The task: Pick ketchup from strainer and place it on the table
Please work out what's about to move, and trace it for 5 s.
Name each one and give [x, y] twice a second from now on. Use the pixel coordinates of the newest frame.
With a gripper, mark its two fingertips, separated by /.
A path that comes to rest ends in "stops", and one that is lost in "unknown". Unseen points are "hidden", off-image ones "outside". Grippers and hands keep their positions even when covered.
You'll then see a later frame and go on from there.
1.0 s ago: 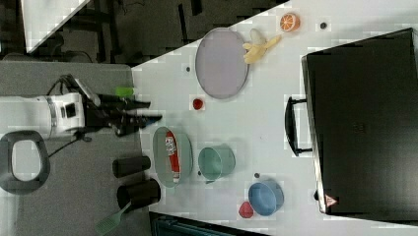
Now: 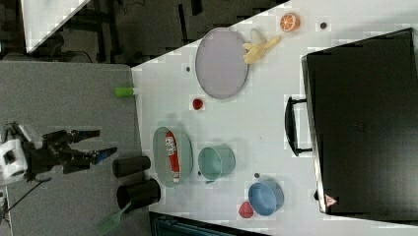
red ketchup bottle: [172, 155] [172, 155] [172, 155] [172, 155] [172, 155] [171, 155] [170, 156] [165, 156] [144, 154] [147, 145] [174, 130]
black robot gripper: [100, 133]/[117, 149] [106, 153]/[119, 161] [113, 170]/[123, 170] [137, 165]/[145, 165] [161, 160]/[168, 160] [172, 158]/[177, 158] [169, 159]/[176, 159] [165, 159]/[172, 159] [142, 158]/[150, 157] [145, 149]/[154, 149] [172, 134]/[181, 134]

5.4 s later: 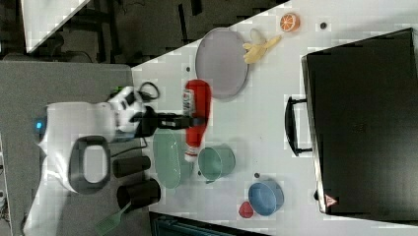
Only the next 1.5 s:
red ketchup bottle: [197, 116] [216, 123] [236, 131] [248, 135]
black robot gripper: [196, 121]/[205, 121] [214, 128]/[222, 128] [232, 134]/[239, 135] [242, 138]/[248, 139]

